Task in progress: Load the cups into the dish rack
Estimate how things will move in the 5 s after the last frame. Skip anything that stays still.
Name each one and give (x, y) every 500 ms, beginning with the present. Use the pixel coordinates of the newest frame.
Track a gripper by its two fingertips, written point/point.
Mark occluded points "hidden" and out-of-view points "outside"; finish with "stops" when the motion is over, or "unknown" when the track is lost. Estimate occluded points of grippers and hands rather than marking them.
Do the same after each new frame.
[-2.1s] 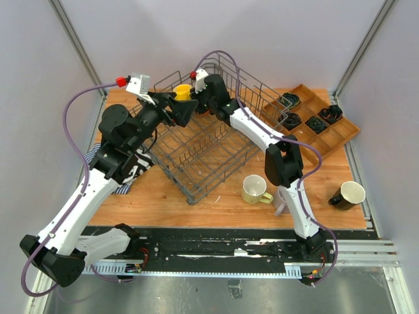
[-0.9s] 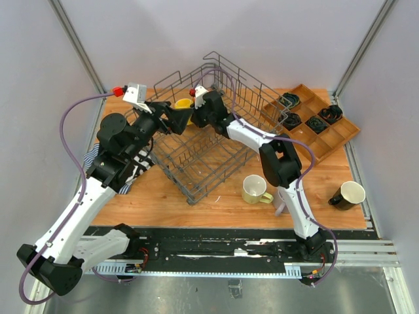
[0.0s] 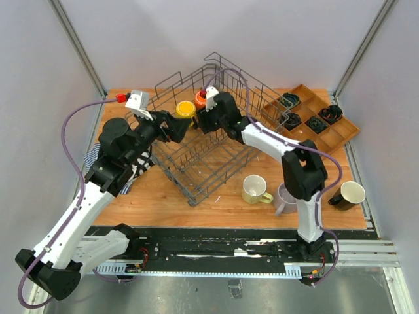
pale green mug: (255, 190) (255, 190) (255, 190) (255, 190) (255, 190) (255, 190) (255, 191) (259, 193) (254, 162) (244, 124) (236, 107)
robot's left gripper: (170, 113)/(190, 118) (178, 129)/(195, 138) (212, 168)/(225, 178) (210, 157)/(227, 158) (212, 159)/(228, 158) (209, 157)/(224, 158) (207, 156)/(224, 158) (209, 158)/(226, 161) (210, 158)/(224, 170) (221, 152)/(231, 171) (231, 133)/(238, 154)
robot's right gripper: (199, 125)/(209, 119) (218, 119)/(235, 113) (257, 162)/(275, 160) (265, 190)/(284, 187) (261, 185)/(276, 182) (259, 182)/(272, 178) (261, 187)/(265, 186) (268, 189)/(269, 189) (267, 159)/(268, 159) (255, 120)/(256, 121) (250, 111)/(250, 112)

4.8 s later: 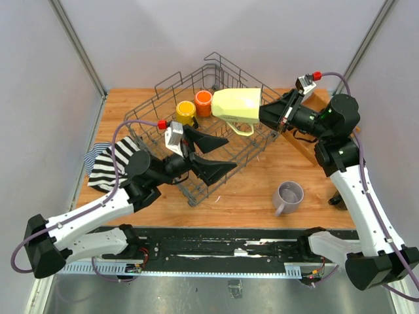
pale green mug: (236, 107) (235, 108) (234, 108) (233, 110) (219, 108) (209, 103) (212, 91) (178, 92) hidden hidden hidden
robot's left gripper: (228, 141)/(236, 162) (244, 123)/(247, 143) (249, 126)/(248, 142) (248, 130)/(249, 133) (244, 132)/(244, 133) (220, 122)/(222, 123) (219, 109)/(222, 108) (184, 102)/(187, 101) (169, 118)/(172, 116) (171, 118)/(173, 117) (171, 123)/(174, 122)
robot's right gripper: (250, 111)/(250, 111) (249, 109)/(249, 110) (243, 111)/(242, 112) (243, 114)/(242, 114) (241, 116)/(241, 119) (251, 122)/(254, 128) (258, 136)/(265, 141) (263, 146)/(271, 149) (263, 149)/(271, 153) stops

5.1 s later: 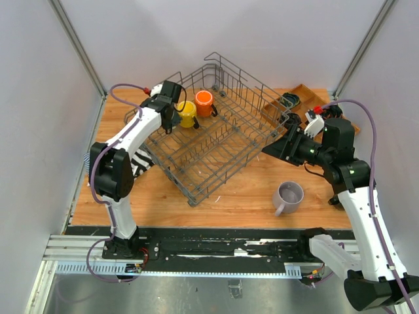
robot's left gripper: (171, 125)/(173, 124) (171, 128)/(174, 126) (172, 136)/(174, 134) (174, 134)/(176, 133) (175, 135)/(177, 134) (177, 141)/(184, 137) (176, 139)/(185, 134) (174, 125)/(185, 120) (177, 121)/(189, 117) (182, 135)/(193, 132) (190, 140)/(200, 138)
robot's right gripper: (264, 149)/(272, 153) (264, 149)/(272, 153) (263, 150)/(272, 154) (265, 150)/(274, 154) (265, 151)/(274, 156) (266, 151)/(275, 156) (269, 159)/(281, 164) (284, 168)/(302, 176) (303, 178)/(321, 189) (324, 175)/(341, 191) (341, 172)/(353, 191)

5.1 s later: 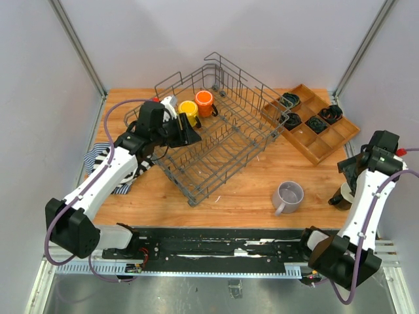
black mug with cream interior: (348, 196) (348, 196) (348, 196) (347, 195) (339, 185) (328, 147) (296, 100) (251, 90) (243, 84) (246, 81) (238, 82)
robot's left gripper: (191, 140)/(201, 138) (192, 141)/(202, 138) (190, 142)/(200, 139) (190, 141)/(200, 138) (192, 141)/(202, 138) (205, 137)/(212, 133) (218, 130)/(223, 127) (239, 113)/(241, 111) (241, 107)/(243, 104) (238, 112)/(242, 107) (242, 109)/(242, 104)
robot's right gripper: (343, 174)/(353, 192) (346, 176)/(350, 194) (347, 176)/(351, 192) (344, 180)/(346, 188) (337, 177)/(338, 179) (328, 136)/(328, 137) (300, 90)/(300, 91) (254, 81)/(254, 81) (248, 78)/(248, 78) (251, 76)/(251, 76) (243, 77)/(244, 78)

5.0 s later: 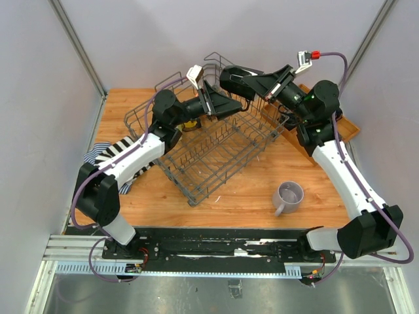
black mug with cream interior: (238, 82) (233, 85) (231, 87) (227, 89) (206, 98) (179, 103) hidden hidden hidden hidden hidden
robot's left gripper: (242, 109)/(242, 104) (243, 107)/(242, 102) (244, 107)/(243, 104) (242, 107)/(242, 106) (220, 114)/(222, 113) (183, 113)/(186, 111) (158, 126)/(160, 125) (154, 135)/(157, 134) (156, 136)/(159, 134) (156, 141)/(158, 140) (159, 144)/(161, 143)
robot's right gripper: (244, 77)/(244, 78) (237, 81)/(237, 81) (235, 81)/(235, 81) (235, 82)/(236, 83) (251, 89)/(255, 93) (256, 105)/(262, 109) (255, 110)/(261, 114) (254, 111)/(260, 116) stops

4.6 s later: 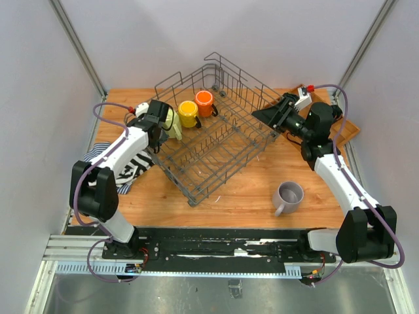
robot's left gripper: (156, 142)/(159, 141) (159, 145)/(162, 143) (159, 148)/(162, 146) (159, 148)/(162, 147) (159, 149)/(167, 144) (159, 143)/(167, 136) (172, 136)/(183, 131) (201, 139)/(208, 138) (204, 139)/(210, 140) (204, 139)/(210, 140) (204, 135)/(211, 136)
robot's right gripper: (253, 113)/(259, 117) (255, 113)/(261, 118) (256, 114)/(262, 118) (257, 114)/(263, 119) (257, 114)/(263, 119) (260, 130)/(269, 136) (276, 158)/(287, 164) (288, 180)/(301, 187) (289, 182)/(299, 193) (291, 178)/(298, 190) (287, 180)/(293, 191)

